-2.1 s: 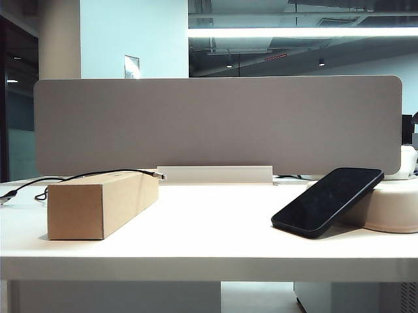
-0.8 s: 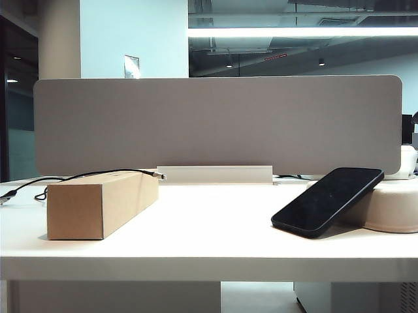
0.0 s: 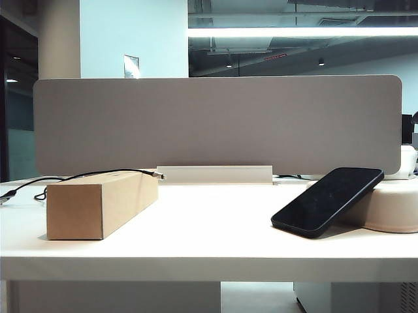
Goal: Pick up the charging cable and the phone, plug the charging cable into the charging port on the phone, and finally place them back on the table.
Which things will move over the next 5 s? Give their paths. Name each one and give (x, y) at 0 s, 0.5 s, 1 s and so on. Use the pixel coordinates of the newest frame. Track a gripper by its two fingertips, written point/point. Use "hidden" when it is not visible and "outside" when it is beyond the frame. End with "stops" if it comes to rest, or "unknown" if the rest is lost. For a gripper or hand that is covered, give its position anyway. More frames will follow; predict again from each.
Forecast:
black smartphone: (328, 202) (328, 202) (328, 202) (328, 202) (328, 202) (328, 202) (328, 202) (326, 202) (322, 201) (314, 187) (313, 103)
robot's left gripper: outside outside outside (23, 39)/(24, 38) (28, 34)/(29, 34) (46, 36)/(47, 35) (82, 52)/(83, 51) (81, 54)/(82, 54) (81, 54)/(81, 54) (81, 53)/(82, 52) (126, 36)/(127, 36)
robot's right gripper: outside outside outside (398, 99)/outside (356, 133)/(395, 180) (336, 172)/(371, 214) (334, 187)/(367, 226) (317, 182)/(347, 218) (305, 198)/(321, 216) (305, 198)/(307, 201) (306, 103)/(307, 106)

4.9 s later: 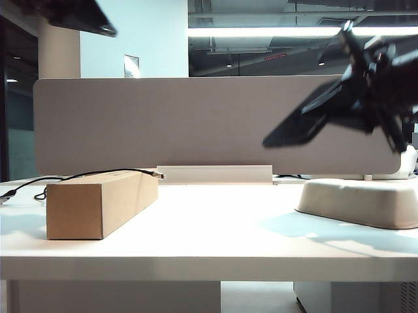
black smartphone: (310, 112) (324, 67) (331, 45) (332, 48) (331, 48) (331, 48) (330, 48) (331, 47) (331, 43) (324, 19) (312, 2)
black charging cable: (73, 178) (73, 178) (73, 178) (73, 178) (73, 178) (73, 178) (73, 178) (75, 173) (79, 164) (82, 150) (70, 134)
robot's left gripper: (111, 33)/(112, 33) (154, 79)/(155, 79) (157, 111)/(160, 113) (162, 144)/(161, 147) (161, 162)/(156, 169) (160, 173)/(154, 181) (159, 175)/(156, 181) (158, 177)/(158, 178) (163, 145)/(163, 145) (179, 91)/(179, 91) (187, 56)/(187, 54)
robot's right gripper: (304, 120)/(306, 123) (320, 62)/(321, 64) (332, 43)/(333, 46) (332, 49)/(334, 52) (332, 49)/(334, 52) (331, 48)/(332, 51) (331, 49)/(332, 52) (331, 49)/(332, 52) (331, 48)/(333, 51) (330, 19)/(331, 22) outside

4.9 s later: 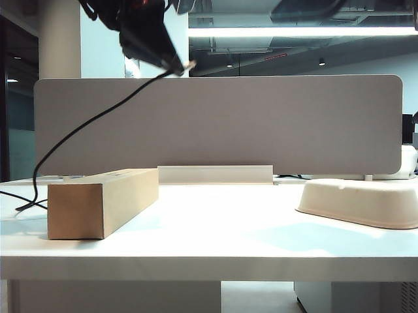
black smartphone: (312, 2) hidden hidden hidden hidden hidden hidden hidden (304, 1) (324, 82) (343, 169)
black charging cable: (71, 135) (67, 131) (75, 130) (89, 134) (97, 134) (98, 133) (98, 132) (96, 133) (117, 141) (130, 188) (134, 222)
robot's left gripper: (179, 74)/(180, 73) outside outside outside outside outside outside outside (267, 2)/outside (195, 68)/(201, 57) (162, 28)/(162, 28)
robot's right gripper: outside outside outside outside outside outside outside outside outside (335, 64)/(336, 66) (334, 175)/(336, 177)

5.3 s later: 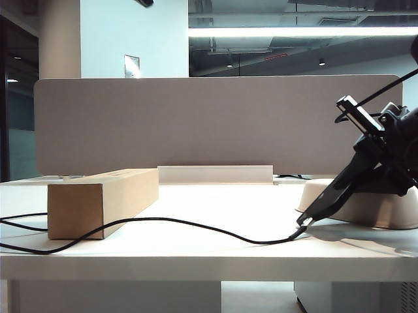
black smartphone: (344, 189) (355, 195) (362, 197) stops
beige paper tray: (361, 203) (365, 203) (369, 204) (372, 205) stops
robot's left gripper: (147, 6)/(147, 5) outside outside outside outside (94, 26)/(95, 25) (65, 33)/(65, 32) (42, 11)/(42, 11) (10, 38)/(11, 38) (3, 66)/(4, 66) outside
robot's right gripper: (336, 189)/(338, 191) (351, 195)/(361, 204) (348, 204)/(386, 233) (366, 195)/(409, 223) (404, 148)/outside outside outside outside outside stops

